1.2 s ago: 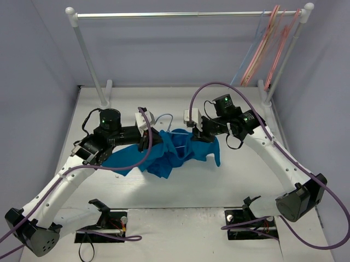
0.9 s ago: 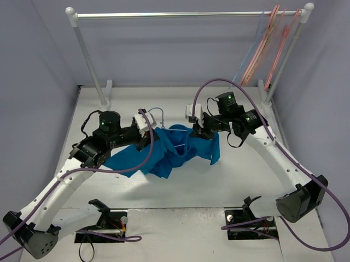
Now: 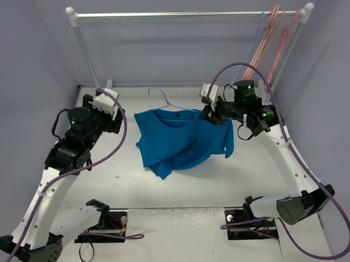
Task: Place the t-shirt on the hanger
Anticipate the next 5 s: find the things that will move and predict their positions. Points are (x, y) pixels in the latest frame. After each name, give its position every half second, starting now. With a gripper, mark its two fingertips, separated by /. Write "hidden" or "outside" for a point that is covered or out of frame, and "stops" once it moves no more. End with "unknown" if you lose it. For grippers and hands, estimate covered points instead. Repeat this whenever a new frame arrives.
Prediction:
blue t-shirt: (180, 139) (165, 78) (168, 87) (180, 85) (185, 83) (191, 89) (197, 93) (200, 94) (198, 97) stops
light blue wire hanger: (171, 111) (171, 36) (170, 45) (194, 37) (192, 46) (192, 53) (201, 46) (208, 42) (208, 48) stops
robot's left gripper: (102, 106)/(119, 113) (79, 94)/(100, 95) (79, 101)/(99, 100) (91, 109)/(110, 109) (92, 112)/(111, 111) (96, 117)/(114, 117) (100, 117)/(117, 117) (99, 117)/(116, 118) (95, 119)/(115, 119) (87, 123)/(108, 122) (79, 141)/(100, 140)
robot's right gripper: (198, 116)/(198, 115) (208, 51)/(209, 50) (202, 63)/(203, 62) (214, 61)/(215, 61) (210, 62)/(211, 61) (207, 89)/(207, 88) (216, 60)/(217, 60) (214, 61)/(215, 61) (208, 68)/(223, 66) (245, 93)/(273, 87) (257, 130)/(284, 128)

